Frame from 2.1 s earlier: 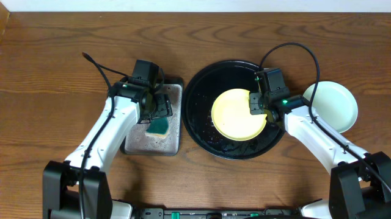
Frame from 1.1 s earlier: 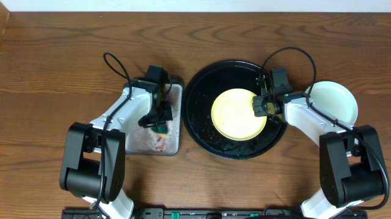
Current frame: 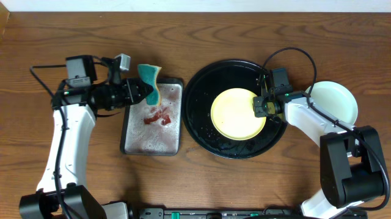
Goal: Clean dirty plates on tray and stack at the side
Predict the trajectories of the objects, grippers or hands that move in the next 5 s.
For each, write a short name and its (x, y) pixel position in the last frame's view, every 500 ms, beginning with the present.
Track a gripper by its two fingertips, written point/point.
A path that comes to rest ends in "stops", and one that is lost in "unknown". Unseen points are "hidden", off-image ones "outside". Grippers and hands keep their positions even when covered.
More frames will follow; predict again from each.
green and yellow sponge: (150, 84) (150, 83) (152, 85) (171, 88) (199, 95) (228, 110) (218, 97) (223, 100) (205, 98) (168, 97) (163, 110)
yellow plate: (238, 114) (238, 114) (238, 114) (237, 113) (236, 113) (236, 113) (236, 113) (236, 113) (236, 112) (239, 106) (252, 90)
robot's left gripper: (150, 88)/(151, 88) (150, 86)/(151, 86) (150, 87)/(151, 87) (168, 106)/(170, 106) (205, 90)/(206, 90) (224, 115)/(226, 115) (216, 95)/(217, 95) (222, 106)/(223, 106) (200, 99)/(202, 99) (165, 101)/(166, 101) (153, 110)/(173, 108)
robot's right gripper: (261, 106)/(262, 106) (261, 106)/(262, 106) (261, 106)/(262, 106) (261, 108)/(261, 108) (260, 109)/(260, 109) (260, 109)/(260, 109) (260, 110)/(260, 110) (260, 110)/(260, 110) (260, 110)/(260, 110) (265, 97)/(265, 97) (276, 81)/(276, 81)

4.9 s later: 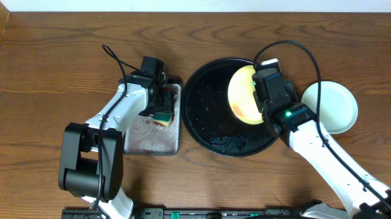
yellow plate: (250, 94) (257, 77) (261, 68) (283, 76) (309, 87) (331, 102) (331, 107) stops
robot's left gripper: (156, 109)/(171, 108) (149, 101)/(171, 99) (145, 104)/(169, 101) (145, 104)/(169, 102) (145, 105)/(169, 102) (145, 105)/(169, 102) (144, 105)/(167, 102) (126, 132)/(151, 125) (125, 138)/(151, 132) (118, 140)/(148, 135) (118, 140)/(148, 135)
robot's right gripper: (275, 86)/(275, 86) (275, 73)/(275, 73) (275, 66)/(275, 66) (277, 66)/(277, 66) (309, 81)/(309, 81) (361, 115)/(362, 117) (314, 88)/(332, 98) (271, 124)/(298, 126) (283, 121)/(316, 117) (288, 125)/(323, 121) (288, 131)/(323, 127)

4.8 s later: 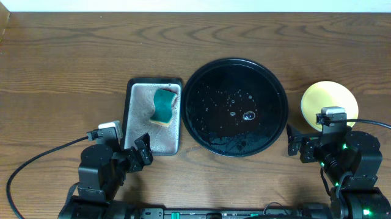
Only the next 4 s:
robot's left gripper: (118, 140)/(148, 135) (118, 140)/(148, 135) (119, 140)/(148, 135) (119, 140)/(148, 135) (118, 140)/(148, 135) (118, 140)/(148, 135) (105, 141)/(133, 132) (104, 122)/(134, 119) (107, 126)/(137, 123)
robot's right gripper: (288, 125)/(323, 121) (293, 126)/(330, 121) (285, 122)/(320, 116) (278, 128)/(312, 122) stops

